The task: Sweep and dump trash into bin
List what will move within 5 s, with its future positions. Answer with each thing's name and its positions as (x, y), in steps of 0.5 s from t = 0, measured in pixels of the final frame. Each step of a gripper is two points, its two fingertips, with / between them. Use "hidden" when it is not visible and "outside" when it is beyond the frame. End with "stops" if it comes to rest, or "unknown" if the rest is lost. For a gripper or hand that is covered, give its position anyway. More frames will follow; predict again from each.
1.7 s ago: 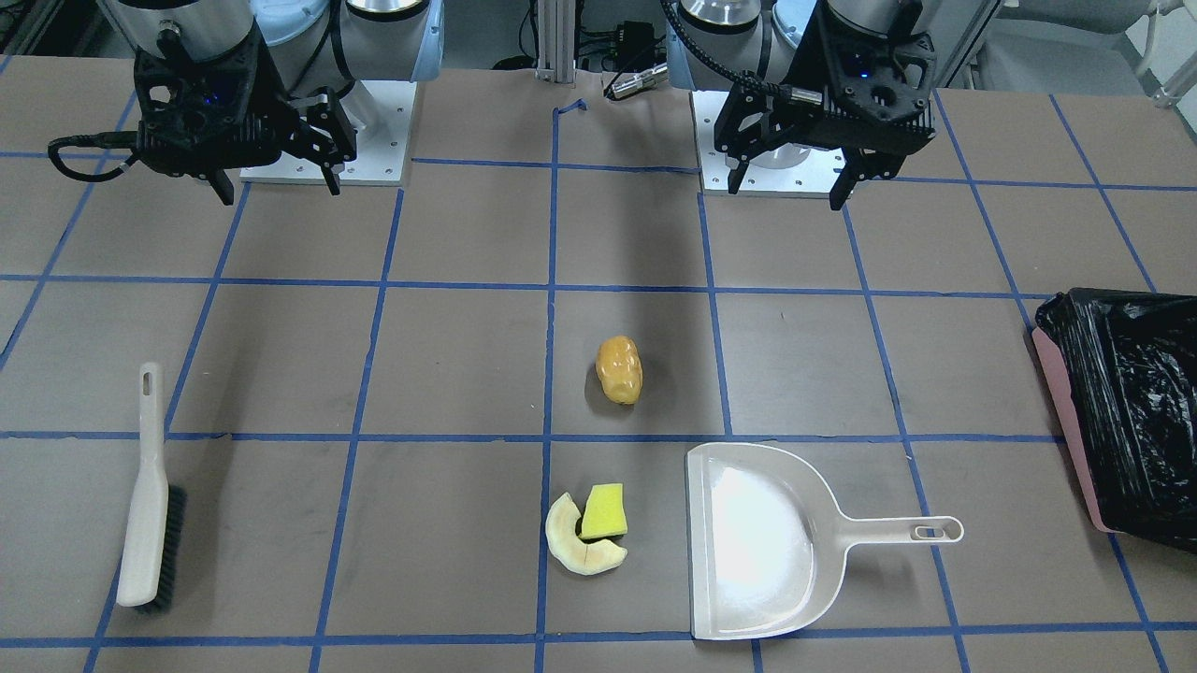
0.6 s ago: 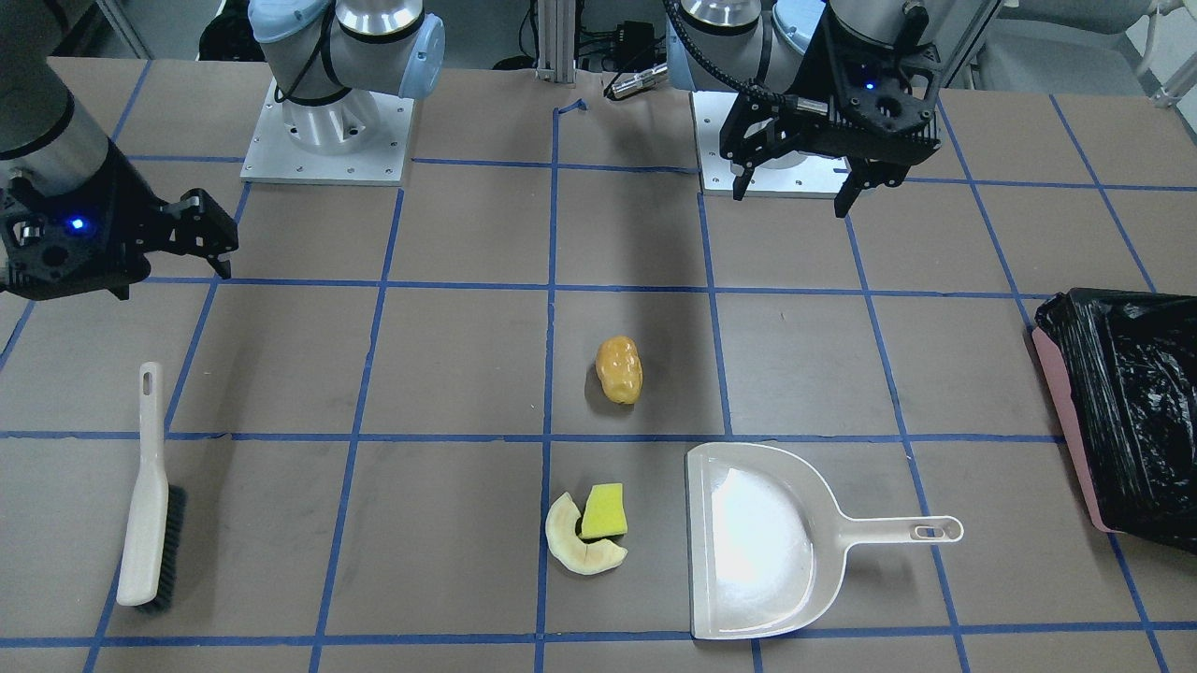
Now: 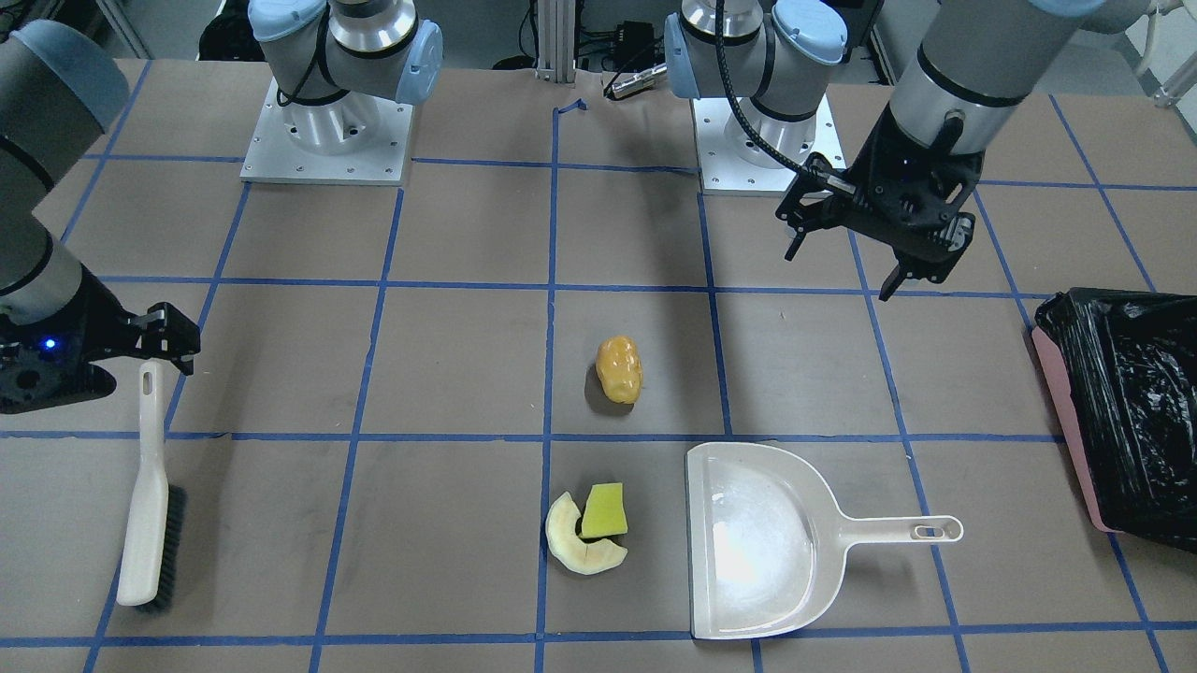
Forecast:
white hand brush: (148, 499) (148, 499) (148, 499) (148, 499) (150, 497) (157, 493) (235, 493) (343, 496) (421, 495) (464, 491) (508, 487)
robot's left gripper: (874, 291)/(789, 256) (883, 360)/(810, 309) (912, 425)/(857, 358) (917, 449)/(869, 378) (920, 485)/(886, 409) (924, 521)/(904, 444) (936, 546)/(912, 467) (920, 541)/(892, 466) (923, 558)/(895, 484) (923, 575)/(896, 504) (913, 551)/(901, 521)
robot's right gripper: (188, 367)/(98, 384) (164, 419)/(78, 436) (194, 413)/(116, 428) (182, 409)/(128, 418) (170, 404)/(146, 408) (168, 394)/(145, 398) (252, 395)/(230, 397) (375, 392)/(353, 392) (461, 397)/(440, 397) (505, 394)/(485, 393) (534, 392)/(514, 391)

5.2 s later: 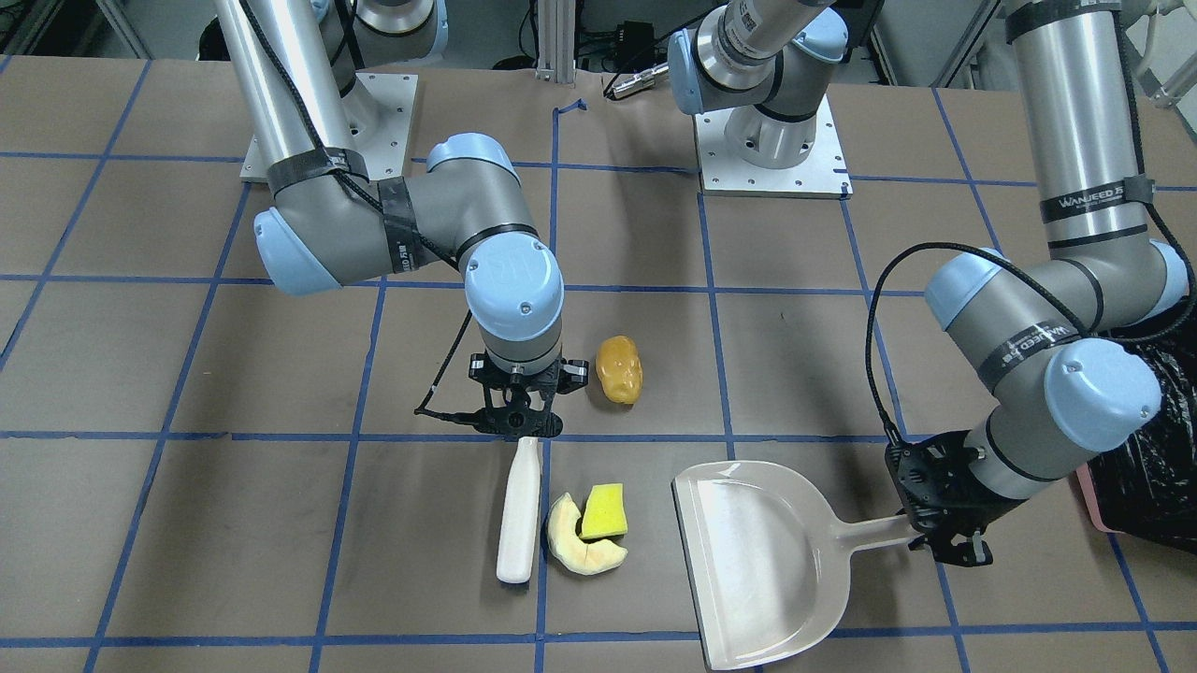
white hand brush: (522, 486) (564, 490) (606, 493) (652, 492) (699, 490) (720, 482) (737, 472) (681, 467) (614, 462) (552, 458) (551, 456)
yellow and green sponge: (604, 510) (633, 514) (661, 518) (684, 521) (707, 525) stops
pale curved peel piece: (578, 540) (610, 553) (642, 565) (663, 567) (684, 570) (665, 538) (636, 499) (626, 496) (620, 500) stops
robot's right gripper: (543, 393)/(524, 391) (571, 393)/(552, 391) (636, 406)/(617, 402) (699, 409)/(680, 405) (738, 400)/(717, 395) (758, 388)/(737, 384) (786, 371)/(765, 365) (736, 355)/(714, 349) (653, 359)/(632, 353) (589, 354)/(569, 348) (577, 354)/(558, 350)

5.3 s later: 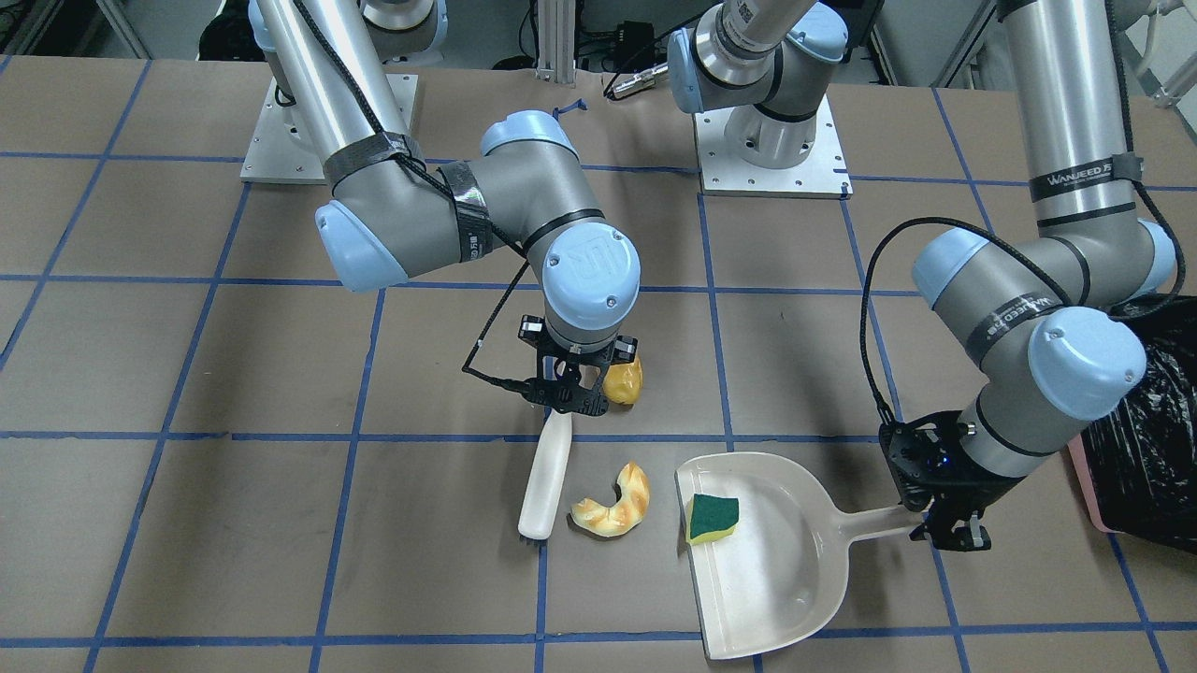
white hand brush: (550, 454) (599, 468) (648, 482) (694, 492) (724, 484) (689, 467) (654, 449) (601, 385) (580, 347) (577, 343) (574, 339)
white dustpan: (782, 550) (782, 550) (782, 550) (782, 550) (782, 548) (786, 528) (790, 508) (777, 453) (761, 417) (756, 405) (752, 393)
yellow and green sponge: (713, 518) (716, 519) (719, 521) (728, 524) (753, 531) (762, 512) (771, 494) (761, 442) (746, 407) (742, 395) (737, 382)
pale curved peel piece: (613, 503) (640, 499) (666, 495) (690, 493) (706, 500) (716, 484) (725, 468) (718, 419) (705, 385) (700, 373) (696, 361)
robot's left gripper: (911, 536)/(901, 510) (911, 536)/(900, 510) (909, 536)/(899, 510) (909, 535)/(899, 509) (910, 535)/(900, 509) (912, 536)/(902, 509) (919, 525)/(910, 498) (903, 457)/(897, 433) (874, 407)/(868, 385) (876, 392)/(870, 370) (869, 381)/(863, 360)
robot's right gripper: (586, 357)/(567, 353) (627, 369)/(608, 364) (684, 387)/(665, 381) (743, 397)/(724, 391) (790, 391)/(770, 383) (822, 383)/(801, 374) (729, 359)/(708, 352) (643, 284)/(622, 280) (599, 235)/(579, 232) (590, 232)/(571, 229) (593, 253)/(574, 251)

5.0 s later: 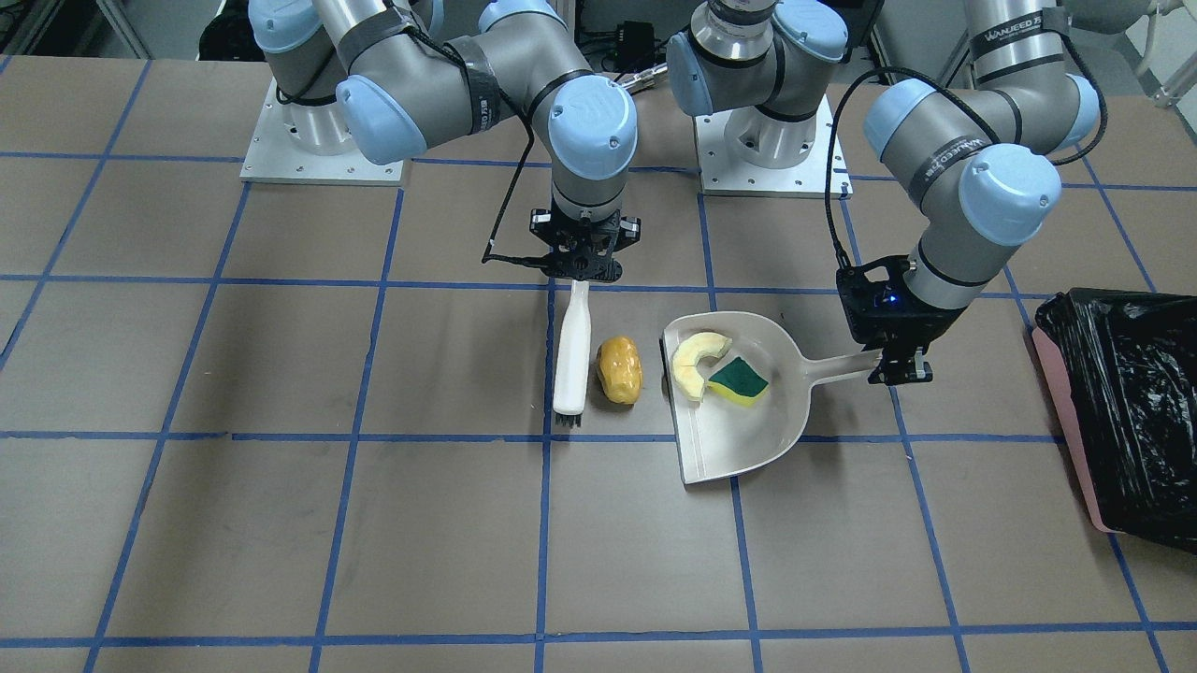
white hand brush: (574, 338) (622, 361) (668, 383) (679, 387) (669, 387) (624, 383) (503, 419) (378, 456) (243, 491) (153, 513) (145, 511)
white dustpan: (752, 393) (749, 390) (746, 387) (747, 388) (757, 390) (781, 393) (916, 383) (1040, 373) (1133, 362) (1192, 349) (1190, 330)
yellow-brown potato: (619, 370) (666, 381) (711, 392) (722, 413) (738, 428) (763, 434) (910, 433) (1014, 432) hidden hidden hidden
yellow and green sponge: (737, 381) (751, 383) (765, 385) (765, 392) (774, 398) (798, 402) (931, 391) (1025, 383) hidden hidden hidden
pale curved peel piece: (696, 361) (711, 358) (726, 355) (723, 361) (728, 364) (746, 361) (870, 353) (994, 347) (1112, 344) (1187, 336) (1185, 319)
robot's left gripper: (870, 381)/(863, 359) (868, 379)/(862, 357) (860, 376)/(853, 354) (861, 376)/(854, 354) (867, 378)/(861, 357) (909, 379)/(901, 356) (1059, 348)/(1045, 324) (1175, 335)/(1153, 312) outside outside outside
robot's right gripper: (593, 253)/(574, 252) (610, 282)/(593, 279) (701, 308)/(683, 304) (729, 310)/(711, 305) (715, 300)/(697, 295) (657, 288)/(637, 283) (532, 303)/(509, 301) (402, 334)/(378, 335) (254, 391)/(231, 392) (188, 422)/(165, 422) (166, 421)/(144, 421)

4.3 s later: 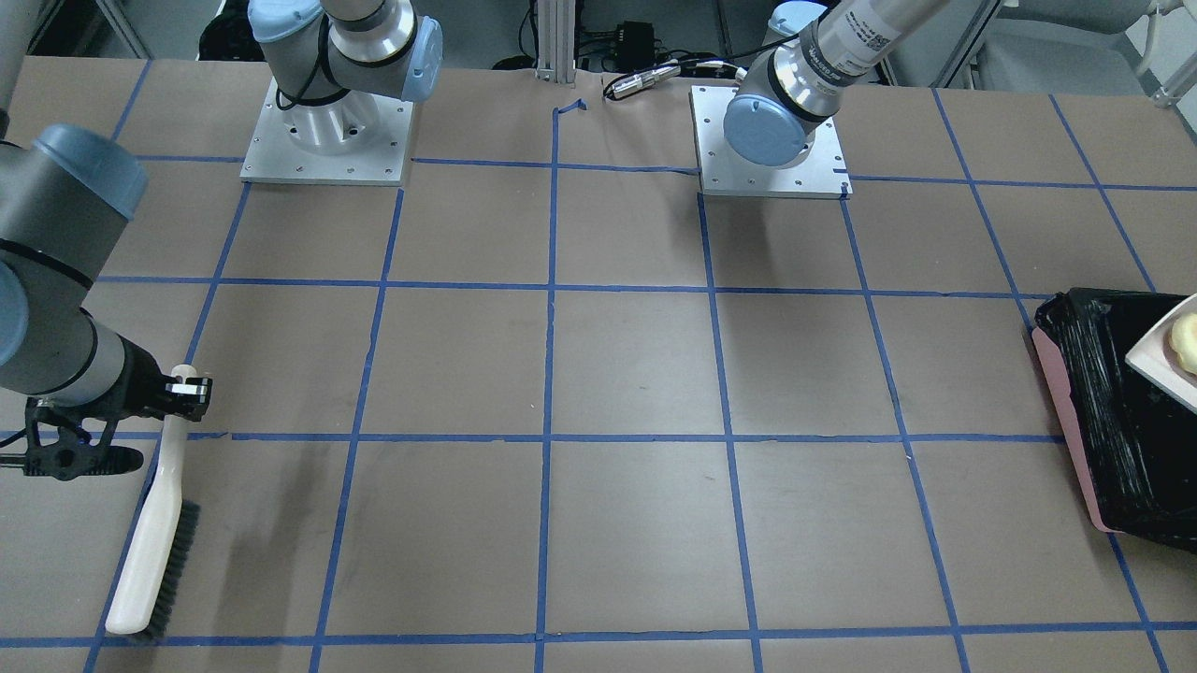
white dustpan: (1193, 355) (1191, 337) (1189, 318) (1188, 314) (1189, 325) (1192, 313) (1195, 299) hidden hidden hidden hidden
pale curved peel piece: (1188, 342) (1185, 325) (1183, 308) (1182, 299) hidden hidden hidden hidden hidden hidden hidden
robot's right gripper: (200, 413)/(177, 413) (173, 424)/(150, 423) (168, 417)/(145, 416) (178, 414)/(156, 413) (191, 415)/(148, 414) (178, 410)/(103, 408) (192, 395)/(107, 394) (254, 393)/(166, 390) (266, 383)/(177, 379) stops

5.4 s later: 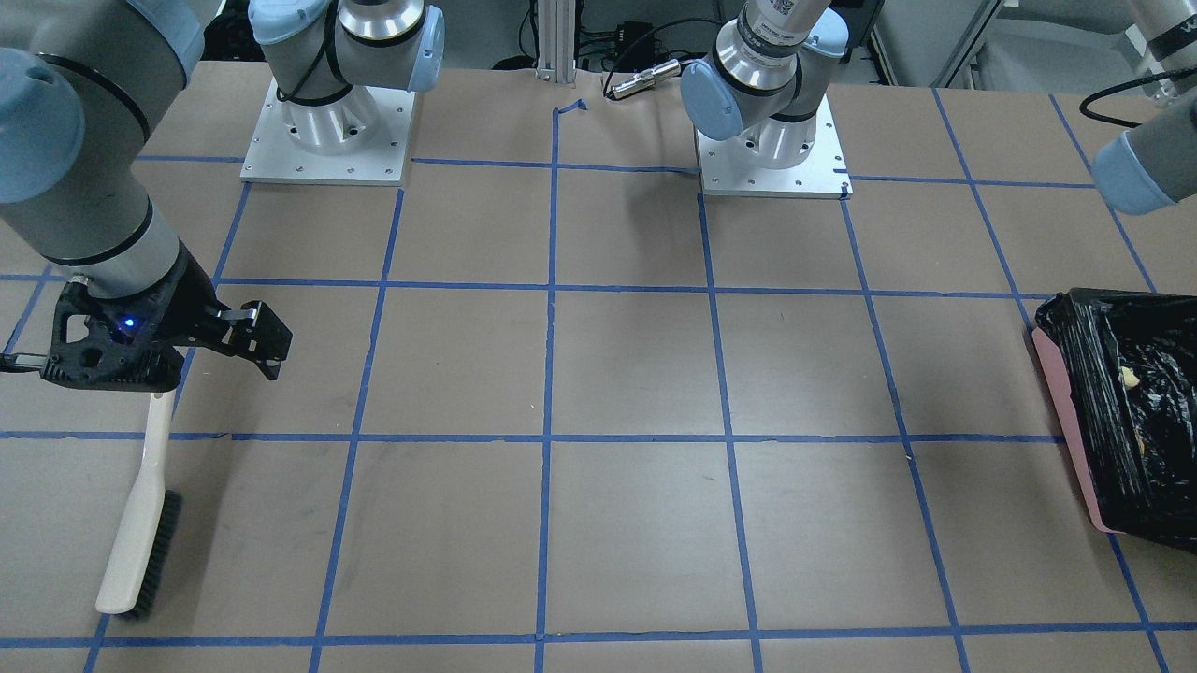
white dustpan: hidden hidden hidden hidden hidden hidden (1097, 400) (912, 403) (798, 444) (763, 476) (760, 495)
yellow and green sponge: hidden hidden hidden (1188, 383) hidden hidden hidden (1174, 415) stops
robot's left gripper: outside outside outside outside outside outside outside (1067, 387)/(1053, 359) (927, 441)/(918, 413) (888, 484)/(881, 458) (887, 511)/(883, 484)
robot's right gripper: (274, 374)/(184, 370) (280, 374)/(191, 370) (309, 371)/(220, 367) (313, 371)/(225, 367) (314, 371)/(226, 368) (314, 371)/(226, 368) (312, 370)/(224, 367) (310, 365)/(221, 362) (304, 283)/(211, 279) (294, 194)/(195, 189) (296, 190)/(198, 185)

